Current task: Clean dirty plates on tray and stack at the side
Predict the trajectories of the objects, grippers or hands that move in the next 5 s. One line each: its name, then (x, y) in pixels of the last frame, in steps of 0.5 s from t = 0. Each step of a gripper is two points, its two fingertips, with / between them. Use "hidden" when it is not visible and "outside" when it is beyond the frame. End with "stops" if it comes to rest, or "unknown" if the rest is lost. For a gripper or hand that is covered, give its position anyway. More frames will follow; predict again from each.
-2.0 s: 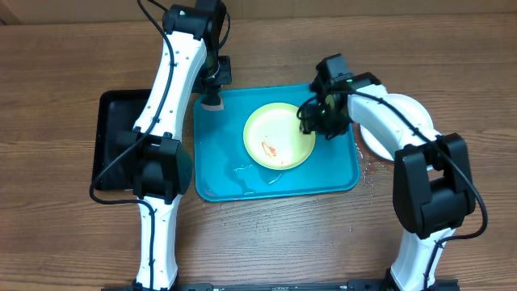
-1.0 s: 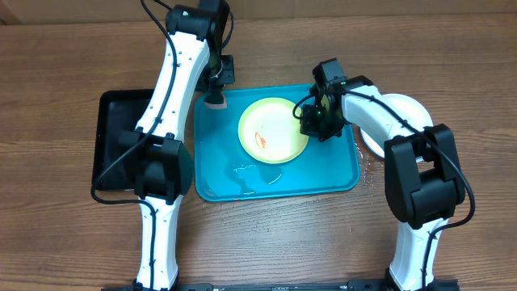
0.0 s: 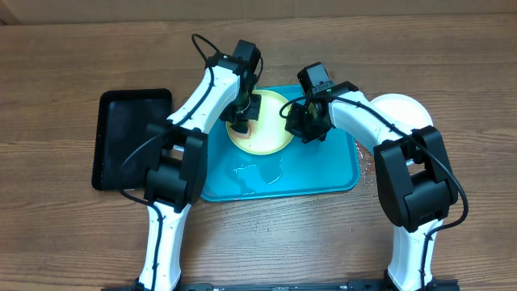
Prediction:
green and pink sponge: (241, 127) (242, 126) (243, 125) (252, 127) (260, 129) (257, 131) (250, 133) (234, 130) (230, 130) (248, 128) (231, 123)
robot's left gripper: (244, 122)/(244, 123) (269, 129)/(269, 129) (237, 120)/(238, 120) (277, 137)/(277, 137) (270, 127)/(270, 127) (236, 131)/(236, 131) (252, 134)/(252, 134) (227, 125)/(228, 125) (225, 126)/(225, 126) (254, 127)/(254, 127) (225, 120)/(225, 120)

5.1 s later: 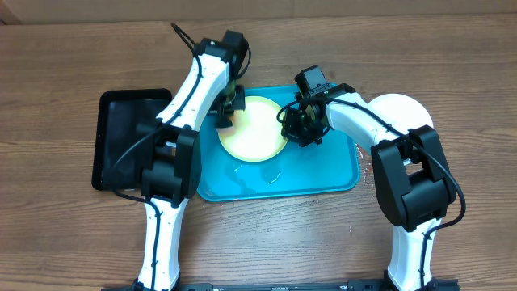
yellow plate: (253, 129) (266, 131) (283, 116) (292, 103) (293, 100) (295, 98) (294, 101) (284, 105) (271, 140) (271, 140) (270, 134)
green and pink sponge: (225, 122) (196, 98) (185, 89) (185, 89) (185, 89) (185, 89) (185, 89) (185, 89) (186, 88) (191, 87) (197, 90)
robot's left gripper: (223, 116)/(223, 116) (195, 80)/(195, 80) (185, 81)/(185, 81) (185, 81)/(186, 81) (185, 81)/(185, 81) (185, 81)/(185, 81) (185, 82)/(185, 82) (185, 82)/(185, 82) (187, 81)/(187, 80) (192, 80)/(192, 80) (192, 80)/(192, 80)
robot's right gripper: (288, 138)/(288, 138) (298, 144)/(298, 144) (320, 118)/(320, 118) (330, 119)/(330, 119) (329, 115)/(329, 115) (330, 116)/(330, 116) (328, 120)/(328, 120) (318, 121)/(318, 121) (295, 148)/(309, 154) (299, 128)/(315, 126) (300, 131)/(300, 131)

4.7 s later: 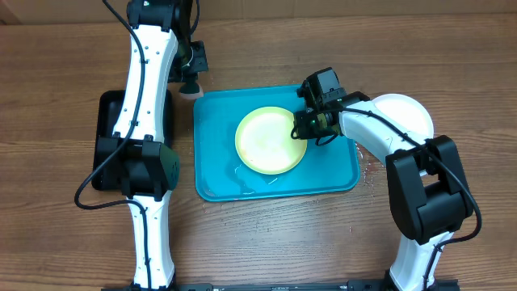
yellow plate: (271, 140) (268, 128) (268, 124) (267, 125) (268, 123) (270, 121) (269, 124) (268, 123) (275, 126) (288, 118) (290, 107)
green and pink sponge: (191, 87) (203, 93) (236, 111) (253, 131) (255, 129) (252, 120) (255, 123) (244, 112) (215, 92) (213, 86) (214, 86)
robot's left gripper: (192, 80)/(192, 80) (198, 83)/(198, 83) (245, 105)/(245, 105) (255, 123)/(255, 123) (259, 132)/(259, 132) (248, 107)/(249, 107) (279, 127)/(279, 127) (239, 110)/(239, 110) (208, 75)/(208, 75) (215, 79)/(216, 79) (216, 78)/(216, 78)
robot's right gripper: (298, 130)/(304, 129) (303, 135)/(303, 135) (303, 135)/(303, 135) (303, 135)/(303, 135) (304, 135)/(304, 135) (304, 134)/(304, 134) (304, 135)/(304, 135) (303, 135)/(303, 135) (304, 138)/(304, 138) (331, 125)/(331, 125) (325, 118)/(325, 118)

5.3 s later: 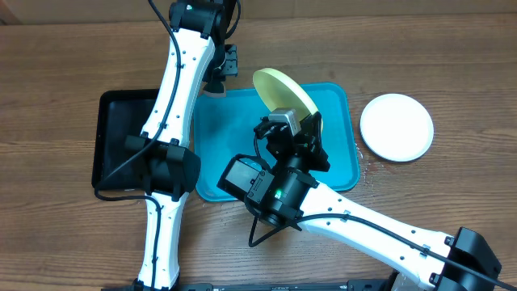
yellow plate: (288, 100) (292, 118) (337, 115) (394, 115) (395, 124) stops
green and pink sponge: (214, 86) (214, 86) (214, 86) (214, 86) (208, 84) (189, 78) (169, 102) (149, 138) (151, 150) (150, 145) (149, 145)
robot's left gripper: (216, 78)/(216, 78) (216, 78)/(216, 78) (216, 78)/(216, 78) (217, 78)/(217, 78) (216, 79)/(217, 79) (201, 76)/(201, 76) (149, 106)/(150, 106) (146, 133)/(146, 133) (129, 152)/(160, 142) (80, 86)/(127, 71) (69, 72)/(118, 55)
robot's right gripper: (322, 117)/(323, 117) (321, 131)/(321, 131) (382, 126)/(382, 126) (420, 141)/(420, 141) (428, 149)/(429, 150) (415, 126)/(445, 150) (386, 102)/(423, 122) (382, 103)/(420, 122) (382, 103)/(420, 121) (398, 86)/(440, 104) (436, 96)/(487, 118)

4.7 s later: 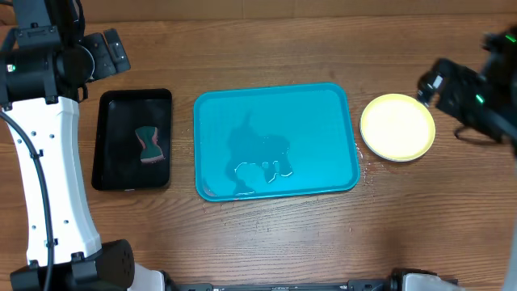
robot's left gripper: (66, 71)/(116, 54) (69, 72)/(118, 55) (69, 72)/(118, 56) (69, 72)/(118, 56) (69, 72)/(118, 56) (69, 72)/(118, 56) (60, 71)/(112, 53) (80, 109)/(135, 100) (130, 153)/(179, 157) (143, 169)/(188, 173) (143, 169)/(188, 173)
robot's right gripper: (424, 88)/(473, 109) (436, 95)/(487, 116) (431, 94)/(481, 107) (387, 155)/(427, 158) (383, 160)/(422, 163) stops

